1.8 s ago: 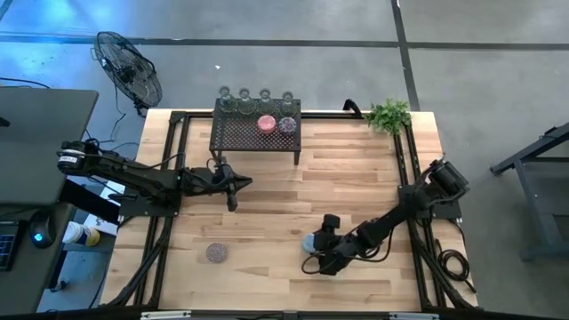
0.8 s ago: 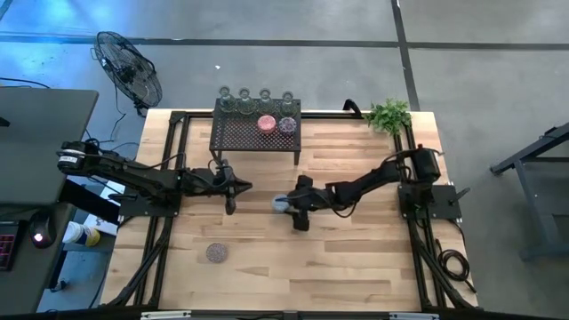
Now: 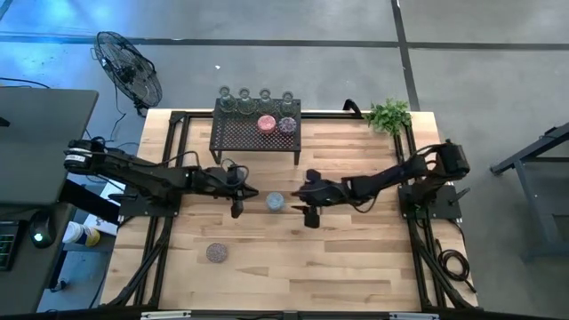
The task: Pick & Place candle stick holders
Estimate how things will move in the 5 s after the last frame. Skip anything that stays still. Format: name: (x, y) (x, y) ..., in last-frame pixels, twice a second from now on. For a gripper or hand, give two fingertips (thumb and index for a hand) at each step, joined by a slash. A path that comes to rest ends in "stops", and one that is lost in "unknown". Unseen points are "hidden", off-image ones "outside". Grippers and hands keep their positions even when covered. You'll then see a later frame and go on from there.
blue candle holder: (275, 202) (275, 202) (275, 202) (275, 202) (275, 201) (255, 177) (243, 132) (245, 125) stops
robot's left gripper: (258, 192)/(258, 193) (273, 191)/(276, 202) (273, 189)/(280, 209) (275, 193)/(282, 212) (275, 192)/(281, 206) (257, 168)/(264, 183) (239, 124)/(251, 134) (243, 118)/(254, 128) (241, 116)/(254, 127) (241, 113)/(256, 127) (240, 122)/(251, 138)
robot's right gripper: (291, 206)/(292, 195) (310, 178)/(310, 176) (314, 176)/(314, 176) stops

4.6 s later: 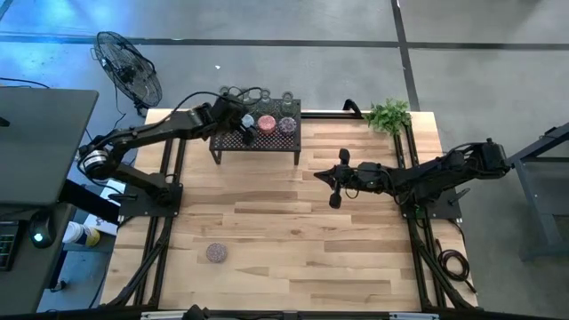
robot's left gripper: (241, 111)/(256, 126) (240, 129)/(250, 145) (252, 162)/(252, 164) (237, 215)/(237, 215) (211, 238)/(219, 249) (210, 240)/(223, 257) (209, 244)/(222, 261) (217, 240)/(225, 255) (211, 179)/(223, 192) (212, 128)/(225, 136) (216, 118)/(229, 125)

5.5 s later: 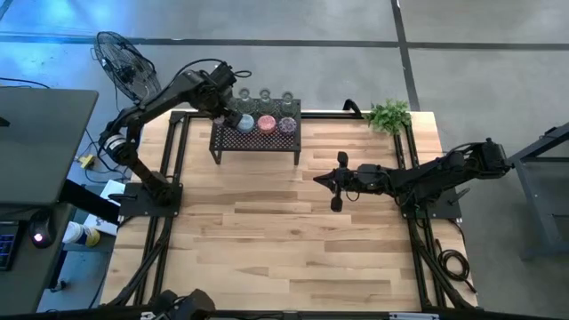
robot's left gripper: (217, 116)/(230, 123) (219, 117)/(231, 124) (217, 116)/(233, 125) (212, 117)/(228, 128) (210, 143)/(218, 151) (222, 157)/(222, 157) (218, 158)/(218, 158) (221, 157)/(221, 157) stops
robot's right gripper: (313, 179)/(313, 179) (313, 179)/(313, 179) (313, 179)/(313, 179) (313, 179)/(313, 179) (313, 179)/(313, 179) (313, 178)/(313, 178) (328, 153)/(328, 153) (353, 145)/(353, 145) (358, 143)/(358, 143) (366, 145)/(366, 145) (362, 155)/(362, 155)

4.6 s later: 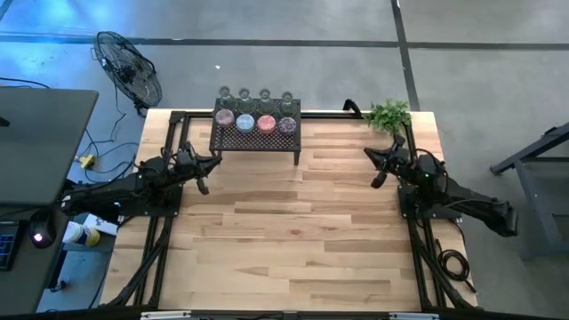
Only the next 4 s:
human hand: outside outside outside outside outside (20, 227)/(37, 223) (24, 224)/(40, 220) (28, 221)/(43, 216) (31, 220)/(45, 214)

